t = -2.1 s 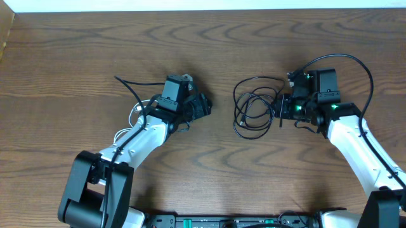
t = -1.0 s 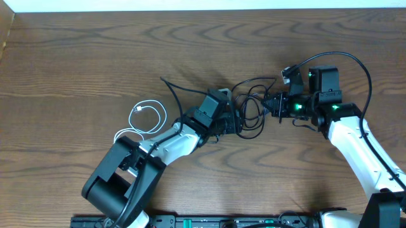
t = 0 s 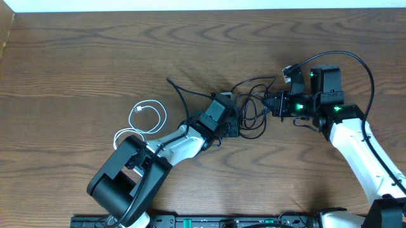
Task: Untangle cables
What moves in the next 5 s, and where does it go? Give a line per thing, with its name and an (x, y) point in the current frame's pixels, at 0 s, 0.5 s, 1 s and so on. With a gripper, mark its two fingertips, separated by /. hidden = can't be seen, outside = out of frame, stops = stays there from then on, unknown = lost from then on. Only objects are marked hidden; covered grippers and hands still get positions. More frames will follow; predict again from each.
black cable: (253, 108) (256, 105) (274, 117) (301, 135) (326, 150) (330, 131) (322, 124) (332, 114) (377, 114) hidden hidden
black cable: (251, 106) (233, 105) (213, 108) (191, 114) (171, 120) (176, 120) (203, 121) (220, 121) stops
robot's left gripper: (237, 124)/(238, 124) (214, 115)/(215, 115) (152, 85)/(153, 84) (107, 87)/(108, 86) (75, 97)/(76, 96) (85, 96)/(86, 95) (157, 90)/(159, 89) (194, 102)/(197, 102) (209, 110)/(211, 110) (215, 114)/(218, 114) (214, 113)/(215, 113)
robot's right gripper: (263, 100)/(263, 100) (274, 114)/(274, 114) (296, 122)/(296, 122) (343, 146)/(343, 146) (374, 156)/(374, 156) (367, 140)/(367, 140) (338, 123)/(338, 123) (355, 101)/(355, 101) outside outside outside

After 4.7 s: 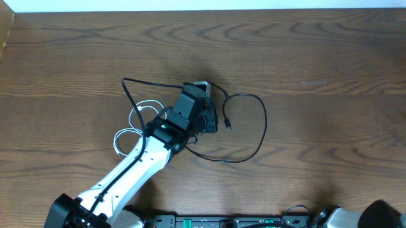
robot's left gripper: (215, 114)/(216, 114) (214, 114)/(215, 114) (215, 112)/(216, 112) (215, 112)/(216, 112) (216, 111)/(217, 111) (216, 111)/(217, 111) (216, 111)/(217, 111) (216, 112)/(217, 112) (204, 107)/(207, 107) (159, 104)/(165, 101) (154, 112)/(161, 110)
robot's right gripper: outside outside outside outside outside outside outside outside (344, 56)/(380, 68) (291, 59)/(327, 62) (254, 112)/(287, 108)

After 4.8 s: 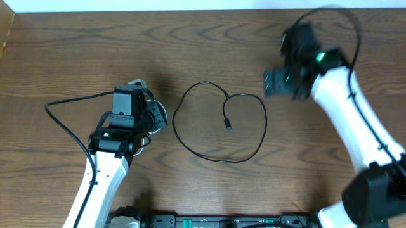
black cable: (221, 122) (221, 122) (221, 122) (221, 122) (218, 121) (211, 120) (211, 119) (207, 116) (201, 116) (217, 108) (275, 91)
robot's left gripper: (155, 111)/(162, 109) (153, 118)/(160, 115) (151, 117)/(158, 114) (151, 120)/(157, 118) stops
robot's right gripper: (266, 91)/(299, 89) (246, 129)/(279, 134) (231, 144)/(258, 159) (221, 145)/(246, 163) (228, 155)/(237, 161) (232, 158)/(232, 158) (220, 150)/(241, 165) (220, 150)/(223, 153) (227, 148)/(227, 148) (259, 108)/(259, 108) (310, 59)/(310, 59)

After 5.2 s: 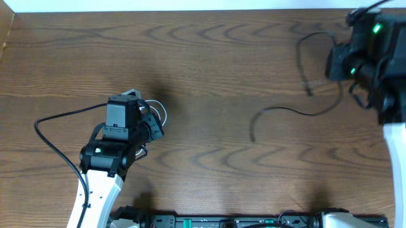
black cable: (306, 87) (355, 54) (386, 90) (389, 102) (395, 107) (397, 107) (399, 104) (400, 106) (401, 107) (401, 109) (401, 111)
robot's left gripper: (152, 122)/(159, 119) (152, 123)/(159, 120) (154, 124)/(161, 122) (159, 122)/(166, 120) (159, 120)/(166, 117) (159, 120)/(166, 117) (162, 119)/(168, 117) (168, 117)/(175, 116) (168, 117)/(175, 116) (168, 117)/(175, 116) (168, 111)/(175, 109)
robot's right gripper: (336, 47)/(336, 47) outside outside outside outside outside outside outside outside outside outside

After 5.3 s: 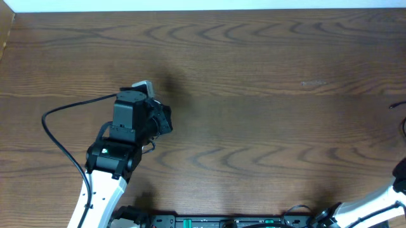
coiled white cable: (140, 127) (140, 127) (140, 127) (140, 127) (140, 127) (140, 127) (141, 126) (149, 124) (157, 121) (157, 121) hidden
robot's left gripper: (163, 110)/(170, 109) (131, 121)/(138, 117) (102, 135)/(108, 129) (101, 135)/(107, 129) (116, 123)/(122, 117) (130, 121)/(135, 117) (127, 125)/(133, 120) (146, 123)/(151, 119) (199, 121)/(206, 119) (212, 124)/(219, 122) (166, 116)/(172, 114)
robot's right gripper: outside (356, 37)/(389, 48) (283, 51)/(316, 49) (236, 69)/(267, 60) (236, 78)/(265, 69) (237, 79)/(266, 71) (237, 79)/(266, 71) (247, 75)/(278, 69) (291, 74)/(324, 75) (319, 74)/(352, 82) (310, 74)/(343, 80)

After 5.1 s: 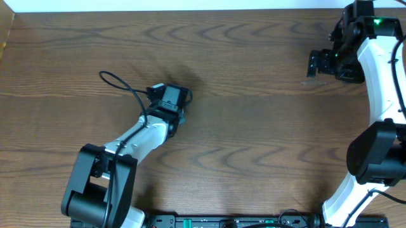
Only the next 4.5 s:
coiled white cable: hidden (156, 121) (179, 118) (199, 117) (201, 126) (197, 126) (192, 125) stops
robot's left gripper: (160, 115)/(166, 113) (139, 116)/(146, 113) (171, 100)/(177, 98) (220, 111)/(226, 112) (249, 135)/(256, 136) (206, 124)/(213, 124) (187, 108)/(195, 108) (150, 112)/(158, 109) (133, 117)/(140, 114) (134, 120)/(141, 116)
robot's right gripper: (308, 74)/(341, 80) (304, 75)/(337, 79) (304, 75)/(337, 80) (304, 75)/(337, 80) (304, 77)/(337, 82) (304, 77)/(337, 82) (299, 76)/(331, 80) (252, 81)/(282, 76) (210, 101)/(236, 89) (187, 113)/(208, 96)

